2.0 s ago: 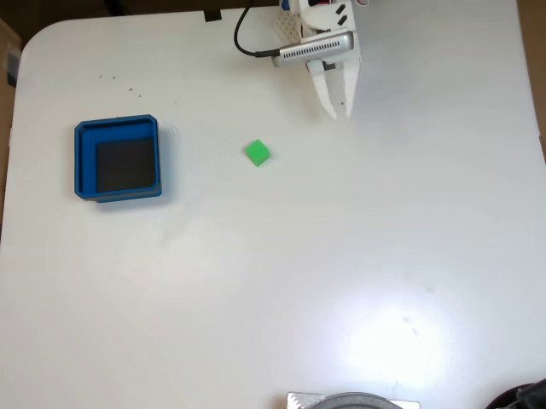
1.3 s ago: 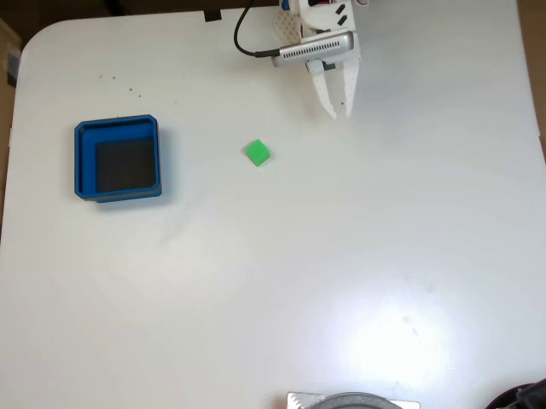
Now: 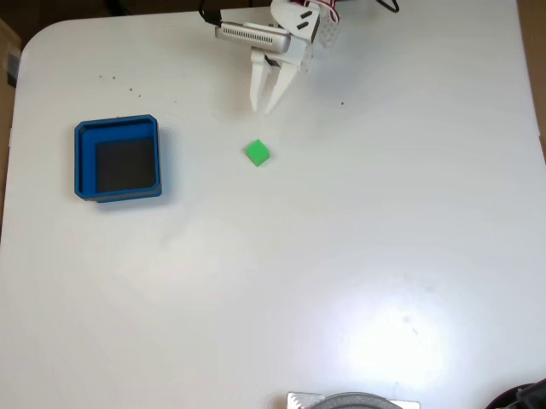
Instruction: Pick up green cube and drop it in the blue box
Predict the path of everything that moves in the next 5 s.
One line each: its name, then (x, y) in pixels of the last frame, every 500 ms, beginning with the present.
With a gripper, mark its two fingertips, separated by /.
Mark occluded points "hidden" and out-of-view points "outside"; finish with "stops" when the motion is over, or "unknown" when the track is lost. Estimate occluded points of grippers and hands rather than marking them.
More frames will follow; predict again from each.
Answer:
gripper: (260, 113)/(258, 112) (247, 108)/(244, 107) (247, 108)/(245, 107) (254, 114)/(252, 113) (255, 115)/(253, 114) (247, 116)/(245, 115) (246, 140)/(244, 139) (246, 143)/(244, 143) (251, 139)/(249, 138) (259, 142)/(257, 141) (259, 143)/(256, 141)

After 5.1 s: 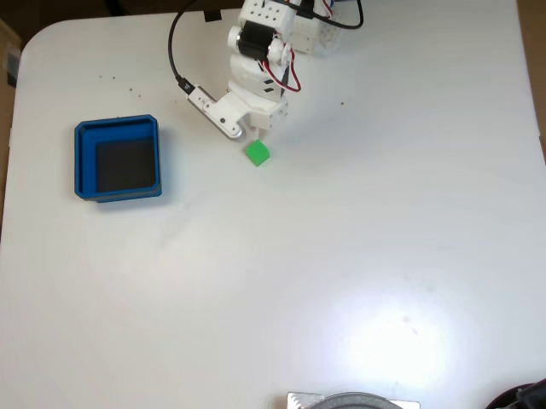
green cube: (258, 153) (258, 153) (258, 153) (258, 153) (258, 153) (258, 153) (258, 153) (258, 153) (259, 154) (260, 156) (237, 150)
gripper: (259, 143)/(252, 140) (261, 145)/(242, 136) (267, 156)/(247, 147) (267, 163)/(248, 154) (268, 162)/(249, 154) (268, 163)/(249, 154) (267, 167)/(247, 158) (268, 167)/(248, 158) (268, 167)/(253, 160) stops

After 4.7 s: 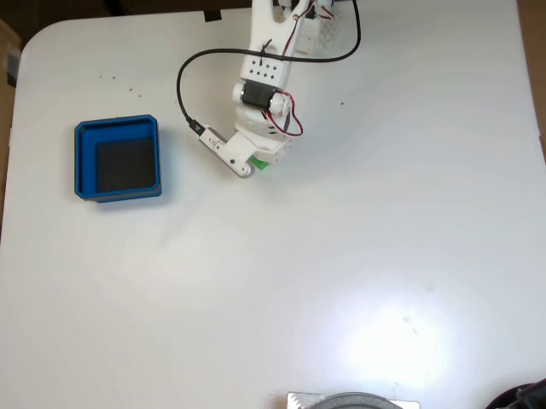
green cube: (260, 157) (222, 146) (184, 134) (148, 130) (116, 136) (101, 145) (104, 149) (104, 149) (110, 158) (117, 169) (124, 180)
gripper: (268, 167)/(260, 163) (260, 165)/(252, 162) (214, 146)/(206, 141) (158, 132)/(151, 126) (118, 147)/(112, 140) (101, 158)/(96, 152) (106, 161)/(100, 155) (106, 161)/(100, 154) (105, 161)/(95, 150) (105, 161)/(92, 147) (132, 141)/(119, 128)

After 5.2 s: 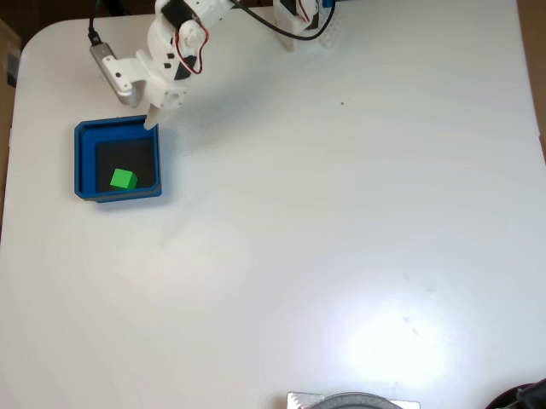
gripper: (141, 130)/(127, 116) (169, 104)/(154, 90) (200, 98)/(184, 85) (210, 100)/(194, 87) (248, 107)/(228, 98) (312, 118)/(290, 116) (363, 110)/(342, 115) (363, 109)/(356, 111) stops

